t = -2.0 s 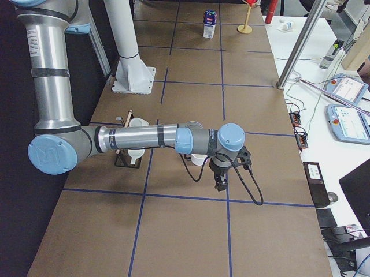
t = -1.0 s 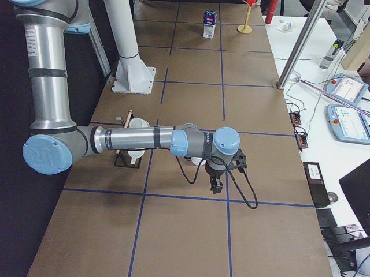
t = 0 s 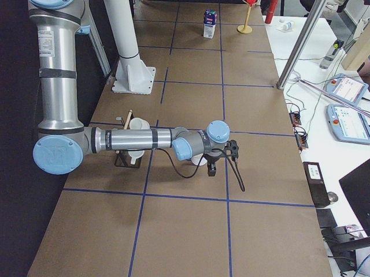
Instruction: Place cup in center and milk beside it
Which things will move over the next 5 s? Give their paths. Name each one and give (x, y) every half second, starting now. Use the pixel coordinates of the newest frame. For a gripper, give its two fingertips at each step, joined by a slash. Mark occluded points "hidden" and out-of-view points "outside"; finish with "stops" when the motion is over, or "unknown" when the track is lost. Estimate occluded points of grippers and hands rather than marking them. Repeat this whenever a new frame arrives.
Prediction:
white cup with dark handle: (198, 156) (200, 151) (202, 146) (204, 141) (210, 115) (217, 87) (217, 84) hidden hidden (217, 85) (217, 85)
right gripper: (210, 176)/(213, 175) (210, 167)/(213, 166) (210, 158)/(212, 157) (209, 149)/(212, 148) (213, 121)/(215, 118) (218, 90)/(219, 86) (218, 86)/(219, 82) (224, 97)/(225, 94) (230, 111)/(231, 108) (228, 115)/(230, 112) (227, 115)/(229, 112)
left gripper: outside outside outside outside outside outside outside outside (215, 6)/(215, 4) (213, 10)/(213, 7) (211, 12)/(212, 10)

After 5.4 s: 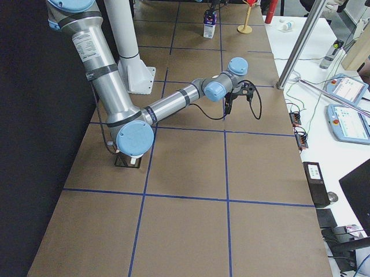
blue and white milk carton: (209, 24) (208, 35) (207, 47) (206, 59) (207, 66) (208, 67) stops
right gripper: (226, 114)/(228, 112) (227, 115)/(228, 112) (227, 115)/(229, 113) (228, 116)/(229, 113) (228, 118)/(230, 116) (228, 122)/(230, 120) (228, 126)/(230, 124) (228, 152)/(231, 150) (228, 184)/(233, 183) (227, 199)/(233, 198) (226, 198)/(231, 197)
left gripper: (210, 14)/(211, 12) (209, 25)/(210, 22) (208, 36)/(208, 33) (207, 49)/(207, 46) (208, 51)/(208, 48) (211, 46)/(211, 43) (213, 40)/(213, 37) outside outside outside outside

